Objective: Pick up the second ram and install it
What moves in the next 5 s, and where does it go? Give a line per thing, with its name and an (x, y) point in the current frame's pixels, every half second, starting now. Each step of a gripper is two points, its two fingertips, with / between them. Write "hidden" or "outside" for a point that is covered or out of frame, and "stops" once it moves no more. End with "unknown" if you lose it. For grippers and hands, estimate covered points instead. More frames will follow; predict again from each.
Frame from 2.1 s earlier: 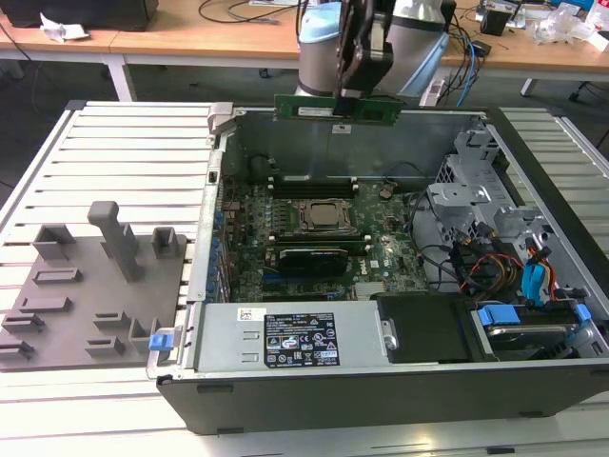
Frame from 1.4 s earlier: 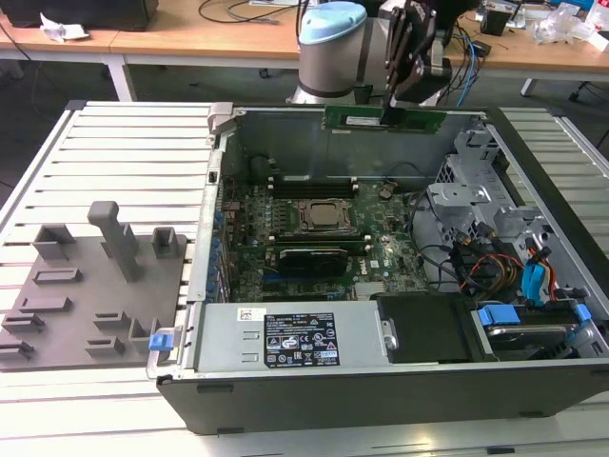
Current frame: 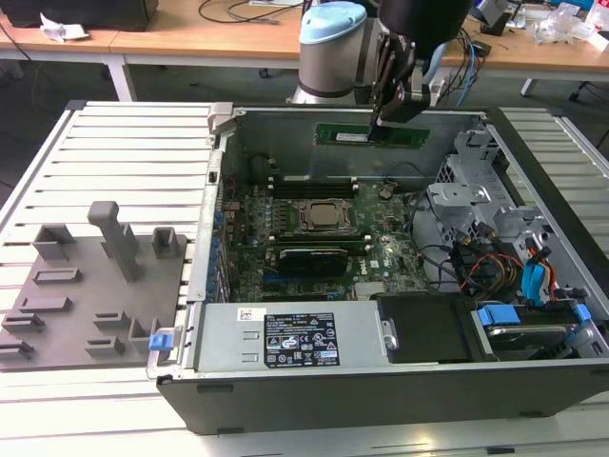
green RAM stick: (372, 135) (370, 141) (368, 147) (367, 153) (367, 153) (367, 153) (367, 155) (366, 158) (365, 161) (363, 165) (362, 170)
black robot gripper: (377, 139)/(377, 133) (375, 145)/(375, 139) (373, 151)/(373, 145) (372, 157)/(372, 151) (372, 157)/(372, 151) (372, 157)/(372, 151) (372, 159)/(372, 153) (370, 161)/(370, 156) (369, 165)/(369, 159) (367, 169)/(367, 163) (367, 173)/(367, 167)

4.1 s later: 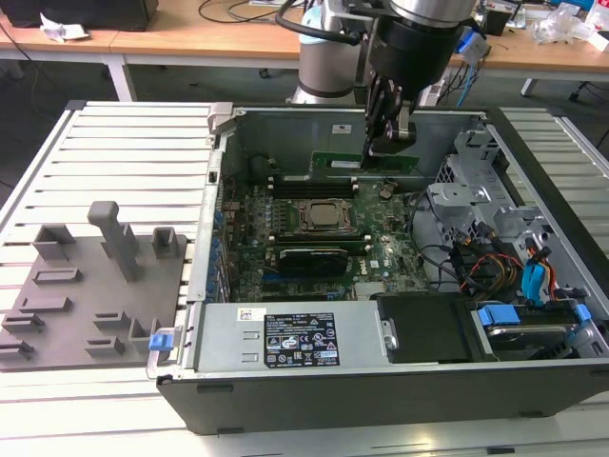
green RAM stick: (364, 162) (363, 166) (362, 170) (361, 175) (360, 179) (356, 179) (353, 180) (350, 180) (348, 182) (346, 185) (345, 189)
black robot gripper: (368, 166)/(368, 160) (367, 170)/(367, 164) (366, 174)/(366, 168) (365, 178)/(365, 172) (364, 182)/(364, 176) (361, 182)/(361, 176) (358, 182)/(358, 177) (355, 183)/(355, 177) (353, 185)/(353, 180) (351, 189)/(351, 183) (350, 193)/(350, 187)

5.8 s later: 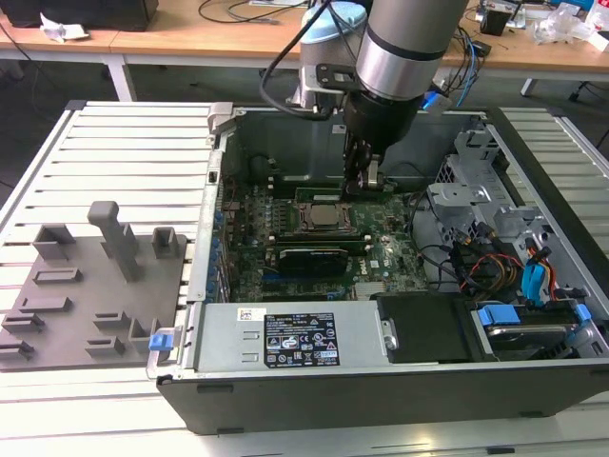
green RAM stick: (344, 196) (343, 198) (341, 200) (337, 204) (335, 207) (335, 211) (334, 213) (333, 216) (332, 220) (331, 225) (331, 228)
black robot gripper: (348, 199)/(348, 193) (348, 201)/(348, 195) (346, 203)/(346, 198) (342, 207)/(342, 201) (340, 210)/(340, 205) (339, 213)/(339, 208) (338, 216)/(338, 210) (337, 219)/(337, 213) (336, 223)/(336, 217) (335, 228)/(335, 222) (334, 230)/(334, 224)

